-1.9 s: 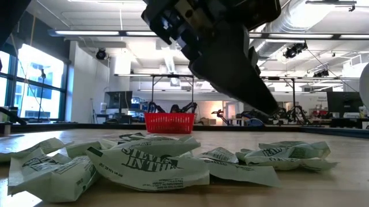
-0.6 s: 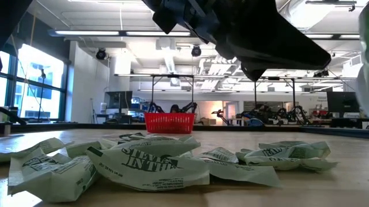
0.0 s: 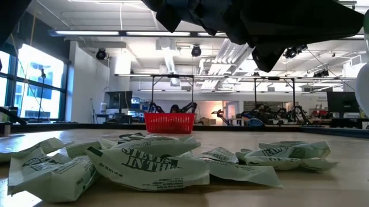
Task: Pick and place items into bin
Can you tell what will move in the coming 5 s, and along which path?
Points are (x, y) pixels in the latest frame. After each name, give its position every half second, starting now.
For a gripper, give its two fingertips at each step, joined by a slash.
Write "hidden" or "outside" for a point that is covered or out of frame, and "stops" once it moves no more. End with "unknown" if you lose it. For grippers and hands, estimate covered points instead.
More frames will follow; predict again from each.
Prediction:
green ceramic mug: (364, 81) (362, 79) (359, 78) (356, 78) (354, 81) (352, 83) (349, 85) (346, 86) (339, 86) stops
robot's left gripper: (361, 16)/(363, 9) (361, 17)/(362, 11) (350, 29)/(351, 24) (335, 50)/(336, 47) (313, 77)/(313, 74) (314, 74)/(314, 71) (314, 73)/(314, 70) (299, 89)/(299, 86) (280, 99)/(279, 96) (281, 96)/(280, 94) (289, 86)/(288, 84)

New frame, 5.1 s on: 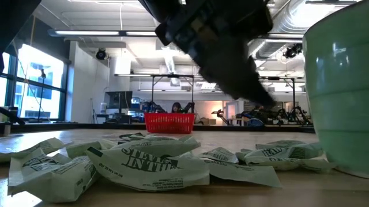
green ceramic mug: (338, 89) (339, 89) (348, 85) (350, 88) stops
green stevia packet: (284, 147) (284, 147) (284, 147) (284, 147) (280, 146) (276, 145) (271, 144) (256, 128) (232, 95) (194, 74) hidden
robot's left gripper: (269, 103)/(268, 101) (276, 80)/(273, 76) (316, 92)/(317, 89) (323, 117)/(324, 114) (279, 128)/(279, 127) (272, 125)/(272, 123) (270, 127)/(270, 126) (260, 151)/(260, 153) (243, 112)/(243, 112) (187, 70)/(187, 70) (168, 97)/(170, 96)

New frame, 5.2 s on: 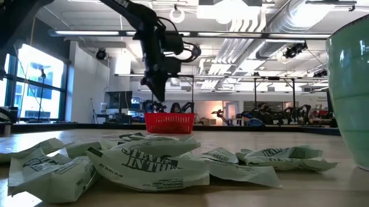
green stevia packet: (284, 154) (284, 154) (284, 154) (284, 154) (285, 151) (243, 117) (201, 83) hidden hidden hidden hidden
robot's left gripper: (162, 102)/(163, 101) (170, 69)/(166, 64) (238, 110)/(240, 98) (271, 135)/(281, 128) (268, 154)/(274, 154) (264, 163)/(265, 163) (196, 83)/(196, 83) (166, 96)/(168, 96) (173, 65)/(169, 54) (248, 84)/(242, 62) (297, 119)/(318, 111)

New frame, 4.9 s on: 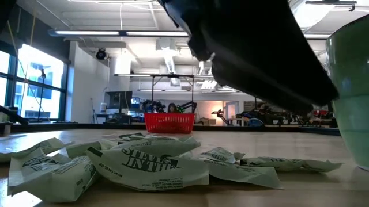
green stevia packet: (292, 164) (285, 162) (230, 116) (182, 85) hidden hidden hidden hidden hidden hidden hidden
green stevia packet: (33, 151) (33, 151) (33, 151) (33, 151) (33, 151) (33, 151) (33, 151) (32, 150) (148, 80) hidden hidden
green stevia packet: (37, 166) (37, 166) (37, 166) (37, 166) (37, 166) (37, 166) (37, 166) (28, 169) (31, 166) stops
green stevia packet: (60, 181) (60, 181) (60, 181) (60, 181) (60, 181) (60, 181) (60, 181) (54, 180) (51, 184) stops
robot's left gripper: (303, 110)/(324, 96) (280, 161)/(296, 170) (251, 111)/(251, 111) (186, 76)/(186, 77) (169, 91)/(170, 91) (98, 99)/(77, 89) (43, 132)/(30, 123) (45, 161)/(46, 161) (151, 82)/(152, 82) (167, 100)/(169, 99) (165, 65)/(166, 50)

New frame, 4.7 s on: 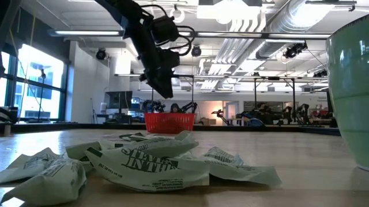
green stevia packet: (31, 166) (31, 166) (31, 166) (27, 167) (99, 131) (172, 94) hidden hidden hidden hidden hidden
green stevia packet: (158, 148) (158, 148) (158, 148) (158, 148) (160, 148) (163, 148) (163, 148) (163, 148) (163, 148) (164, 150) (166, 154)
green stevia packet: (176, 155) (176, 155) (176, 155) (176, 155) (176, 155) (176, 155) (176, 155) (176, 155) (176, 155) (176, 137) (175, 92)
green stevia packet: (232, 171) (232, 171) (232, 171) (232, 171) (232, 171) (232, 171) (232, 171) (232, 171) (232, 171) (239, 173) (259, 179)
green stevia packet: (218, 157) (218, 157) (218, 157) (218, 157) (218, 157) (218, 157) (218, 157) (218, 157) (218, 157) (226, 158) (247, 160)
robot's left gripper: (167, 97)/(172, 97) (130, 58)/(122, 41) (85, 116)/(34, 110) (42, 165)/outside (74, 117)/(70, 117) (165, 98)/(165, 98) (161, 105)/(162, 106) (158, 67)/(144, 50) (184, 128)/(168, 121) (179, 158)/(161, 159) (185, 87)/(184, 86)

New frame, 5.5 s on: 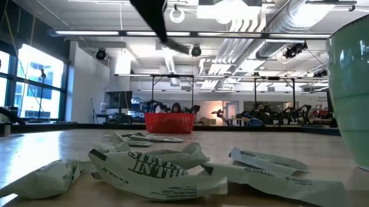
green stevia packet: (163, 139) (163, 139) (163, 139) (163, 139) (164, 138) (171, 133) (181, 87) hidden hidden hidden hidden
robot's left gripper: (166, 42)/(166, 42) (169, 87)/(169, 87) (151, 101)/(153, 100) (127, 54)/(129, 45) (112, 26)/(111, 16) (109, 22)/(109, 16) (111, 50)/(112, 48) (127, 93)/(129, 91) (134, 119)/(141, 116) (139, 129)/(157, 124) (141, 140)/(148, 141)
robot's right gripper: outside (287, 31)/(286, 36) (206, 78)/(206, 80) (173, 126)/(171, 120) (164, 161)/(165, 157) (176, 157)/(176, 153) (178, 98)/(178, 98) (177, 105)/(183, 106) (206, 98)/(213, 97) (245, 106)/(254, 101) (271, 114)/(282, 109)

